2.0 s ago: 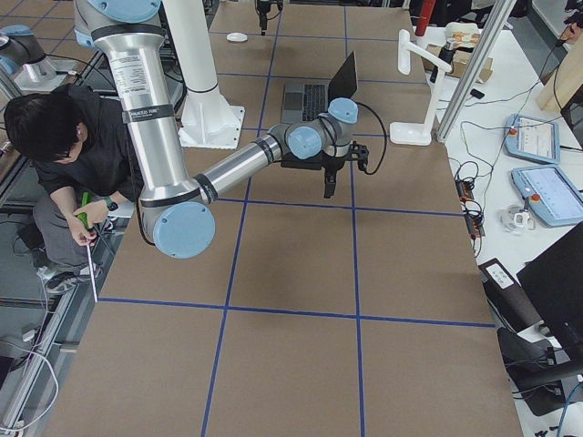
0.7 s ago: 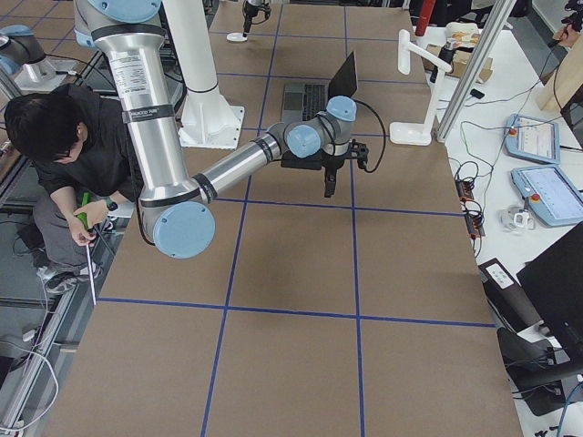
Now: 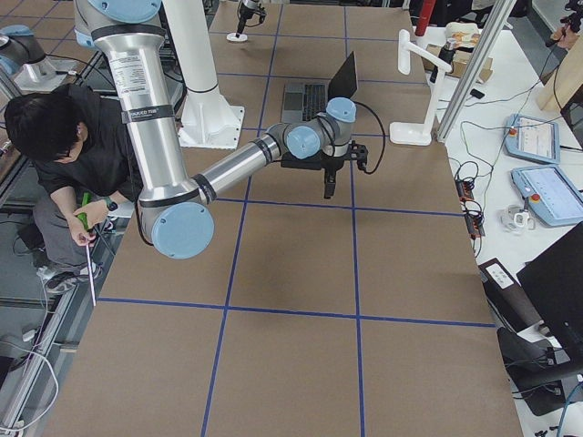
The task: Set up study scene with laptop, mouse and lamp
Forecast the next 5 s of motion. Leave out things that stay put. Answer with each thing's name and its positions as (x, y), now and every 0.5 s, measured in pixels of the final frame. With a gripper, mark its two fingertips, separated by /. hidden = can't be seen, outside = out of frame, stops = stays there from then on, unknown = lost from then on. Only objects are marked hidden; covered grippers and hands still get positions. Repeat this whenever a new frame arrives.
robot's left gripper: (237, 27)/(235, 35) (236, 26)/(233, 35) (235, 28)/(232, 37) (234, 29)/(231, 38) (234, 30)/(231, 39) (234, 30)/(230, 39) (233, 30)/(230, 39) (232, 33)/(229, 40) (232, 30)/(230, 36) (231, 28)/(229, 33) (224, 31)/(223, 36)

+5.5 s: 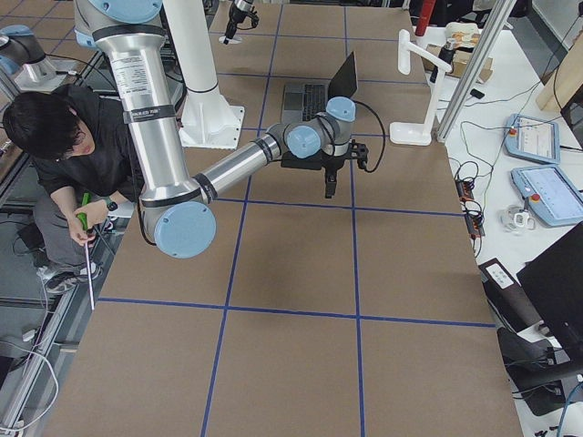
white computer mouse: (230, 39) (245, 54) (259, 68) (273, 85) (288, 107) (303, 129) hidden hidden hidden hidden hidden
robot's left gripper: (224, 37)/(224, 42) (236, 54)/(237, 60) (253, 67)/(255, 72) (267, 84)/(269, 90) (285, 107)/(285, 115) (296, 126)/(296, 135) (302, 134)/(301, 144) (303, 138)/(302, 148) (300, 140)/(299, 150) stops
robot's right gripper: (327, 177)/(328, 197) (327, 180)/(328, 199) (328, 181)/(329, 200) (334, 183)/(334, 202) (336, 186)/(336, 206) stops

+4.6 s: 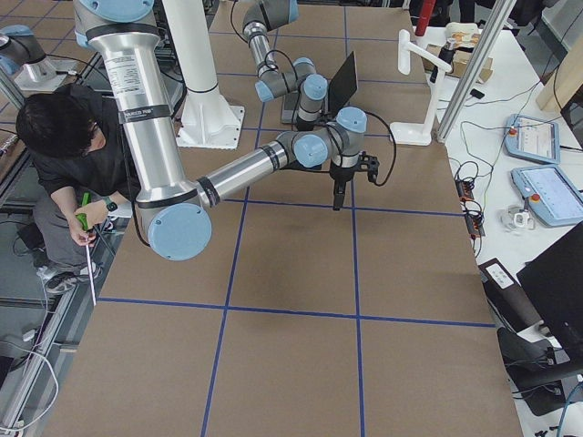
robot's left gripper: (298, 141)/(297, 151) (299, 135)/(297, 150) (302, 116)/(300, 130) (306, 79)/(304, 90) (318, 39)/(314, 50) (341, 3)/(336, 13) outside/(328, 1) outside/(320, 1) stops
robot's right gripper: (337, 189)/(336, 209) (338, 189)/(337, 209) (344, 191)/(344, 213) (353, 210)/(355, 233) (355, 245)/(360, 272) (347, 288)/(351, 322) (330, 304)/(332, 339) (326, 308)/(324, 343) (328, 307)/(325, 340) (330, 300)/(327, 333) (330, 285)/(325, 317)

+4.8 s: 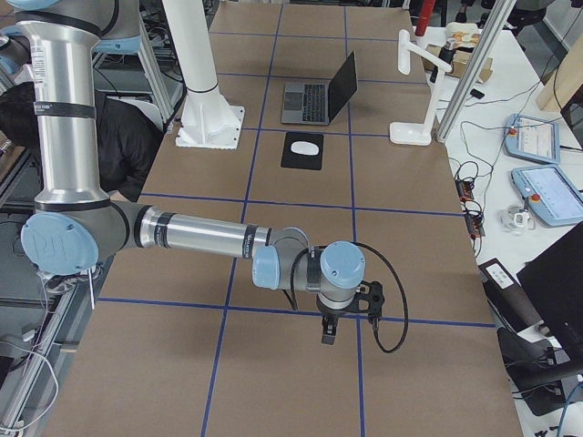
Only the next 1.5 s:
robot's right gripper: (332, 292)/(328, 325) (326, 281)/(321, 313) stops

